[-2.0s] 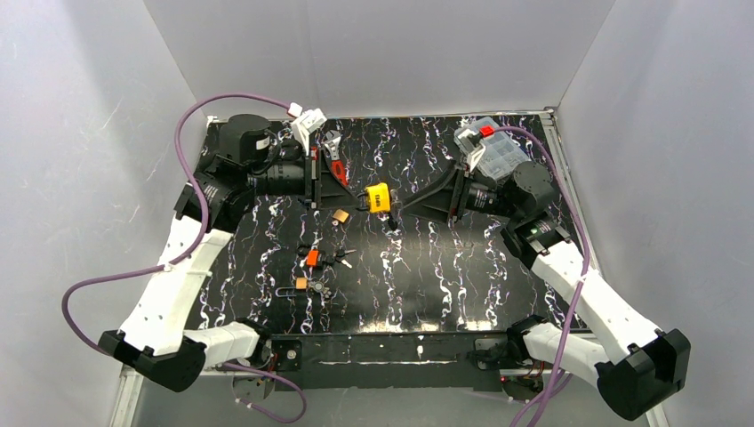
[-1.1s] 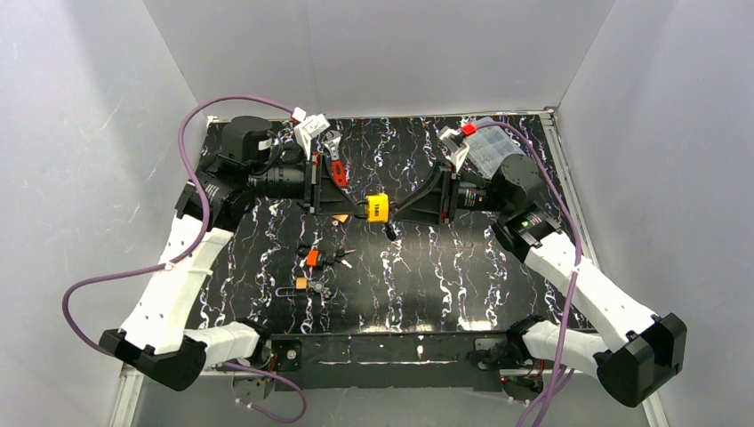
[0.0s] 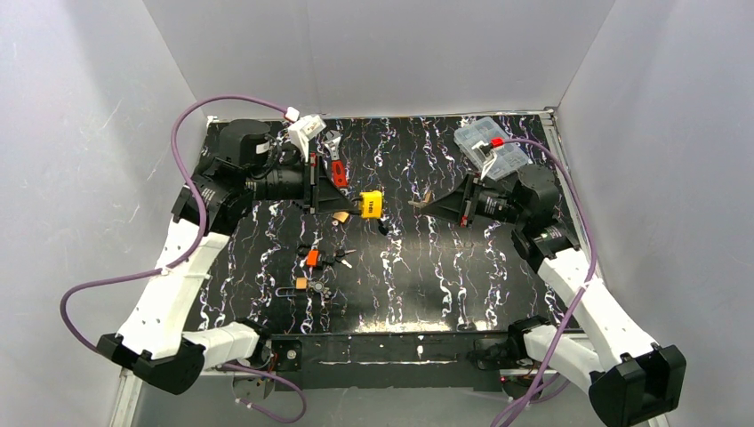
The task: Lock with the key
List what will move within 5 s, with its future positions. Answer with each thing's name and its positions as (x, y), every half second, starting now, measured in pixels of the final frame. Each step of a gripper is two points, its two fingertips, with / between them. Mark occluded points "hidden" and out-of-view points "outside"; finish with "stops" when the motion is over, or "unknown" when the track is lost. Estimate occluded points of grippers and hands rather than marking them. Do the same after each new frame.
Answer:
yellow padlock: (370, 204) (402, 234) (411, 252) (413, 265) stops
brass padlock: (341, 215) (341, 215) hidden hidden hidden (341, 215) (341, 215) (341, 215) hidden hidden (305, 206)
robot's left gripper: (353, 204)/(353, 204) (394, 233)/(394, 233) (413, 252)/(413, 252) (396, 259)/(412, 259) (347, 213)/(377, 216) (286, 219)/(321, 216) (284, 227)/(317, 222) (287, 226)/(319, 220) (288, 227)/(320, 221) (290, 221)/(321, 213) (284, 211)/(307, 198)
robot's right gripper: (421, 208)/(421, 208) (439, 226)/(439, 226) (441, 255)/(441, 255) (436, 262)/(437, 262) (412, 247)/(429, 250) (358, 220)/(380, 215) (341, 219)/(360, 208) (337, 220)/(354, 210) (337, 223)/(339, 221) (338, 222)/(342, 219) (367, 204)/(378, 203)

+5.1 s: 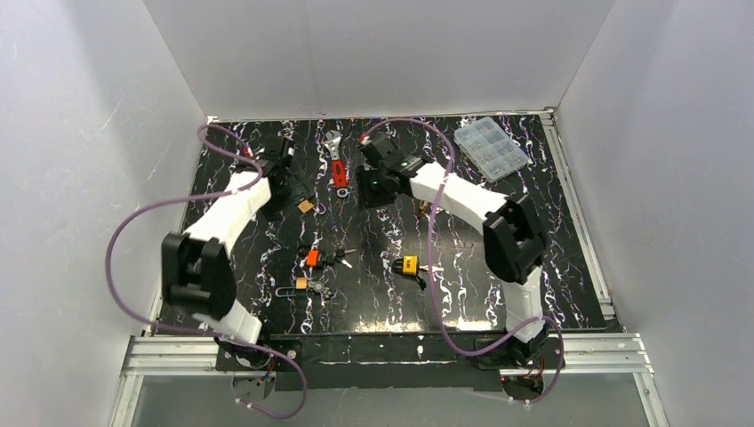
brass padlock: (305, 206) (305, 206) (305, 206) (305, 206) (309, 206) (320, 213) (363, 208) (375, 221) hidden hidden hidden
robot's left gripper: (283, 215)/(307, 201) (290, 212)/(307, 201) (294, 215)/(309, 203) (300, 215)/(312, 204) (308, 213)/(315, 206) (321, 216)/(331, 213) (358, 218)/(366, 223) (367, 228)/(374, 235) (369, 229)/(375, 237) (370, 230)/(376, 238) (358, 207)/(377, 226)
robot's right gripper: (359, 207)/(371, 205) (373, 201)/(386, 200) (371, 206)/(383, 205) (369, 206)/(381, 206) (366, 209)/(378, 209) (371, 195)/(384, 198) (371, 195)/(383, 200) (371, 214)/(381, 218) (369, 225)/(375, 227) (370, 230)/(373, 232) (374, 210)/(376, 212)

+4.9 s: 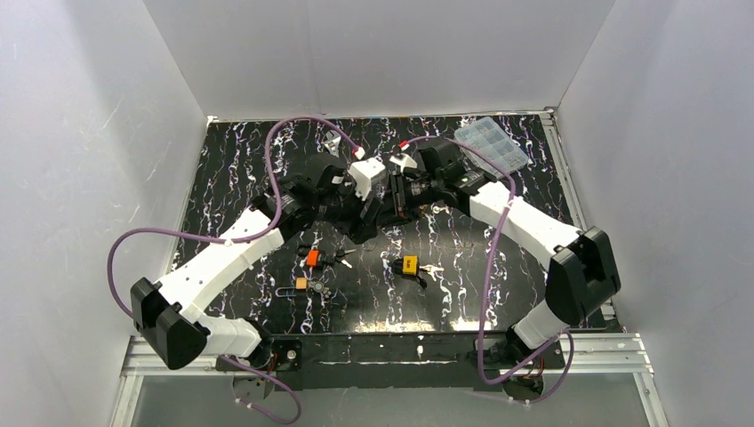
brass padlock: hidden (382, 188) (385, 180) (387, 180) (387, 186) (386, 201) (392, 203) (397, 203) stops
robot's left gripper: (362, 217)/(377, 233) (360, 201)/(376, 218) (376, 198)/(383, 206) (380, 197)/(381, 198) (376, 193)/(376, 193) (370, 210)/(370, 210) (378, 210)/(378, 210) (382, 207)/(382, 207) stops
robot's right gripper: (369, 224)/(371, 225) (383, 186)/(384, 187) (387, 176)/(387, 177) (390, 175)/(390, 176) (400, 184)/(407, 182) (414, 199)/(411, 177) (401, 209)/(395, 188) (397, 209)/(395, 201) (400, 206)/(400, 203) (401, 202)/(401, 200) (396, 200)/(396, 198)

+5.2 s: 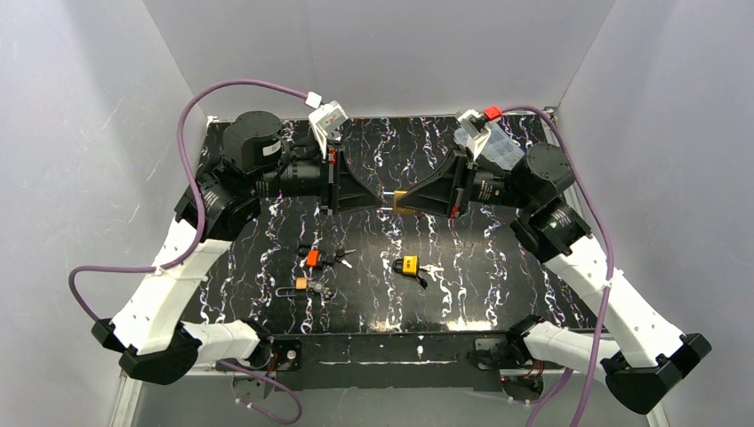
brass padlock: (398, 202) (396, 198) (395, 197) (394, 192) (392, 186) (393, 182) (374, 193) (374, 198) (376, 196) stops
robot's left gripper: (383, 202)/(383, 202) (382, 198)/(382, 198) (385, 196)/(385, 196) (387, 190)/(387, 190) (388, 186)/(388, 186) (389, 179)/(389, 179) (363, 193)/(363, 193) (365, 195)/(365, 195) (365, 193)/(365, 193) stops
robot's right gripper: (396, 200)/(396, 198) (392, 196)/(392, 195) (389, 195)/(390, 194) (389, 190)/(390, 189) (387, 186)/(389, 186) (386, 179)/(387, 178) (380, 206)/(392, 201) (392, 199)/(394, 193) (391, 202)/(393, 196) (392, 199)/(394, 192) (392, 196)/(392, 196)

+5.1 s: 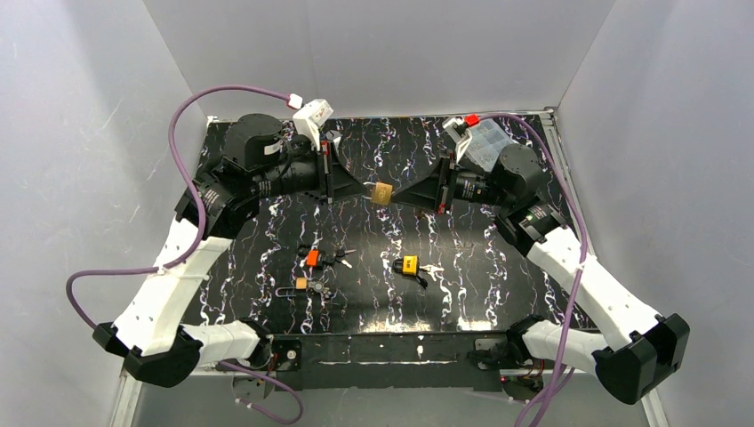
brass padlock: (379, 192) (378, 196) (382, 207) (379, 224) (370, 220) (371, 208) (370, 206) (370, 206) hidden hidden hidden
robot's left gripper: (367, 188)/(367, 188) (362, 188)/(362, 188) (375, 204)/(375, 204) (374, 220)/(374, 220) (365, 214)/(365, 214) (360, 207)/(361, 206) (344, 204)/(366, 198) (299, 184)/(331, 175) (253, 222)/(288, 210) (245, 234)/(279, 220) (256, 230)/(287, 215)
robot's right gripper: (392, 196)/(392, 196) (404, 200)/(404, 200) (420, 219)/(420, 219) (396, 221)/(396, 221) (387, 212)/(387, 212) (385, 205)/(385, 205) (377, 205)/(389, 206) (360, 210)/(378, 208) (321, 247)/(336, 234) (309, 262)/(322, 246) (310, 271)/(322, 253)

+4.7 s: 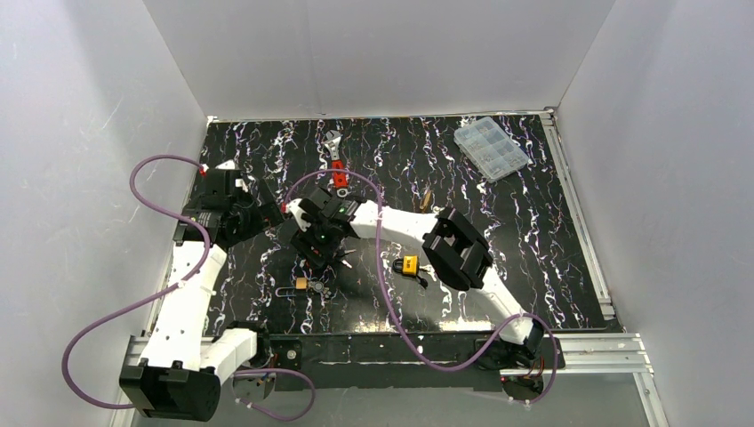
orange padlock: hidden hidden (332, 247) (350, 244) (372, 233) (383, 217) (390, 202) (402, 162) (408, 149) (408, 150) (405, 176)
robot's left gripper: (247, 232)/(281, 218) (258, 229)/(289, 213) (275, 220)/(303, 206) (320, 199)/(341, 203) (350, 210)/(355, 224) (363, 210)/(365, 219) (370, 209)/(370, 209) (384, 184)/(384, 184) (389, 153)/(389, 153) (393, 145)/(393, 145) (391, 152)/(391, 152)
robot's right gripper: (310, 268)/(323, 251) (311, 269)/(322, 254) (328, 269)/(339, 257) (361, 249)/(370, 240) (376, 254)/(381, 243) (385, 238)/(389, 227) (391, 223)/(395, 211) (392, 204)/(401, 191) (421, 157)/(420, 149) (421, 153)/(421, 149) (417, 159)/(418, 156)

